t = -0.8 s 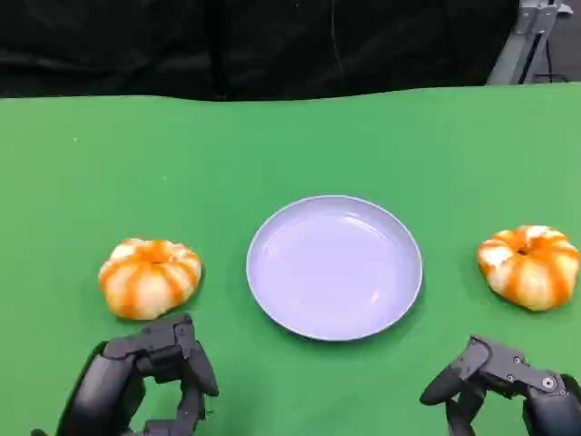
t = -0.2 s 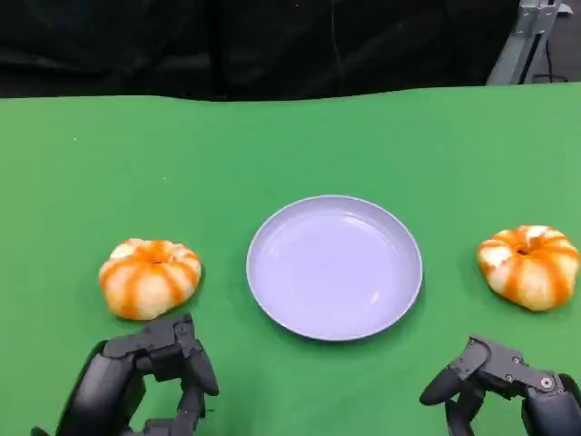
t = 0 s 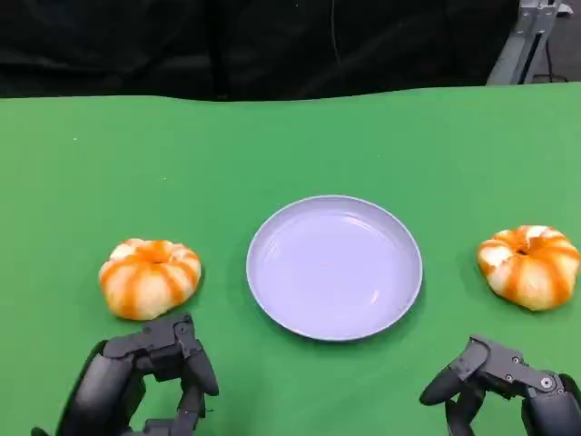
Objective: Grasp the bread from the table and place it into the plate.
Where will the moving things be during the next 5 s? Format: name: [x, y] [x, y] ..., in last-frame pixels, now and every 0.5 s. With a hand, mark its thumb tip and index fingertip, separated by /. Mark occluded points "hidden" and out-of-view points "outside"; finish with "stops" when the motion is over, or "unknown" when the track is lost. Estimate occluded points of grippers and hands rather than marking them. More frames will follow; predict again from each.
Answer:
orange striped bread: [150, 279] [150, 279] [150, 279] [150, 279] [151, 278] [154, 276] [183, 241] [252, 237] [297, 253] [332, 270] [333, 292]
left robot hand: [192, 381]/[214, 393] [215, 376]/[226, 323] [200, 360]/[212, 258] [176, 332]/[188, 231] [170, 313]/[182, 239] [170, 301]/[185, 254] [192, 266]/[217, 225] [259, 264]/[288, 220] [294, 281]/[332, 229] [323, 295]/[366, 231] [325, 300]/[355, 203]
right robot hand: [449, 401]/[422, 401] [447, 396]/[420, 396] [445, 393]/[417, 393] stops

